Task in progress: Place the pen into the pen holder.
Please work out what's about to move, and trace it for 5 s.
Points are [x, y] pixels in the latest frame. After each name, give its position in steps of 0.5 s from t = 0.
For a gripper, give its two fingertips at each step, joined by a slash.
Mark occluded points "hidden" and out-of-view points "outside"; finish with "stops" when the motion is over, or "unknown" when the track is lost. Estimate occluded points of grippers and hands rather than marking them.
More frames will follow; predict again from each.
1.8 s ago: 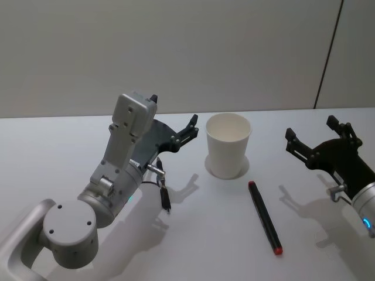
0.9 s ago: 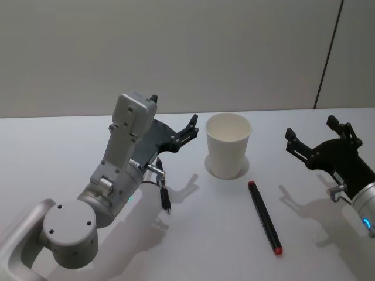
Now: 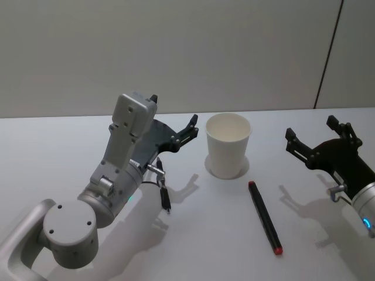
left gripper: [154, 97]/[195, 117] [154, 97]/[195, 117] [144, 103]/[187, 122] [134, 110]/[178, 127] [127, 117]/[172, 133] [131, 130]/[175, 144] [135, 142]/[178, 155] [139, 154]/[180, 164] [142, 160]/[183, 169] [142, 165]/[182, 173] [143, 169]/[182, 176]

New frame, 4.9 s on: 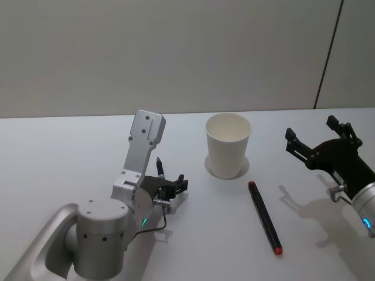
black pen with silver tip: [163, 185] [163, 185] [163, 185] [163, 185] [163, 185] [163, 185] [163, 185] [164, 185] [168, 185] [157, 171] [142, 149]
left gripper: [142, 169]/[182, 176] [144, 170]/[182, 177] [145, 170]/[182, 177] [146, 171]/[182, 178] [149, 172]/[180, 177] [151, 172]/[177, 176] [154, 172]/[172, 176] [160, 174]/[170, 177] [166, 177]/[174, 179] [155, 165]/[163, 167] [138, 144]/[147, 147]

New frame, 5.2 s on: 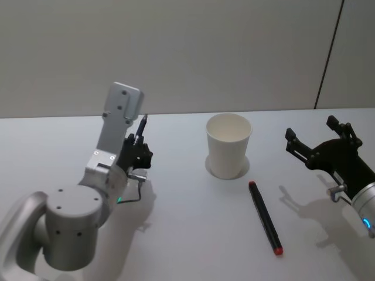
black pen with silver tip: [137, 140] [132, 123] [144, 117] [167, 117] [191, 131] [211, 142] [218, 146] [224, 149] [232, 154] [241, 163] [244, 166]
left gripper: [132, 136]/[141, 138] [127, 121]/[136, 124] [138, 115]/[146, 119] [162, 114]/[171, 121] [185, 127]/[194, 134] [205, 137]/[214, 146] [213, 141]/[221, 150] [220, 145]/[228, 154] [228, 149]/[235, 159] [238, 158]/[245, 169] [241, 160]/[248, 172]

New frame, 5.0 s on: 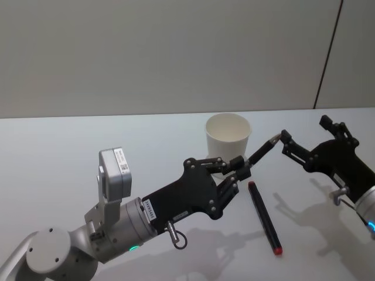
right gripper: [284, 133]/[323, 119] [284, 149]/[319, 131] [289, 168]/[315, 146] [291, 168]/[310, 150] [284, 168]/[299, 153] [266, 166]/[282, 152] [253, 162]/[268, 148] [248, 156]/[263, 143] [247, 153]/[261, 142] [248, 150]/[259, 142] [251, 150]/[258, 144]

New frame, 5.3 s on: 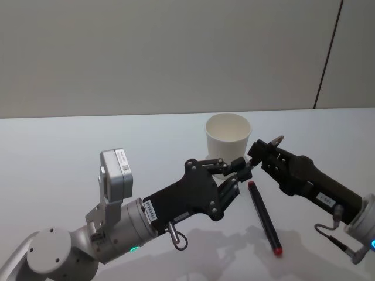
black pen with silver tip: [247, 167] [247, 168] [248, 168] [260, 162] [273, 155] [286, 141] [297, 117] [288, 104] [274, 94] [260, 95] [246, 101]
left gripper: [242, 162]/[249, 173] [239, 155]/[254, 180] [235, 148]/[260, 187] [234, 146]/[261, 188] stops
right gripper: [252, 150]/[257, 145] [252, 150]/[257, 145] [252, 150]/[258, 145] [264, 144]/[270, 139] [279, 137]/[285, 132] [293, 123]/[299, 118] [303, 101]/[311, 94] [291, 89]/[300, 82] [273, 78]/[282, 72] [258, 80]/[266, 74] [243, 86]/[251, 80]

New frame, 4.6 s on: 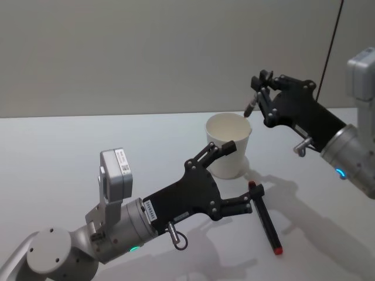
black pen with silver tip: [258, 95] [243, 102] [231, 108] [238, 139] stops
left gripper: [233, 146]/[261, 189] [233, 146]/[261, 189] [233, 146]/[261, 189] [233, 146]/[261, 189] [233, 146]/[261, 189] [233, 146]/[261, 189] [227, 139]/[257, 179] [213, 126]/[246, 159] [195, 116]/[231, 143] [175, 107]/[213, 128] [164, 101]/[203, 122]
right gripper: [255, 81]/[263, 74] [240, 87]/[248, 81] [227, 93]/[236, 87] [216, 97]/[234, 85] [209, 101]/[240, 81] [220, 91]/[255, 71] [232, 97]/[268, 78] [262, 115]/[300, 100] [287, 130]/[328, 118] stops

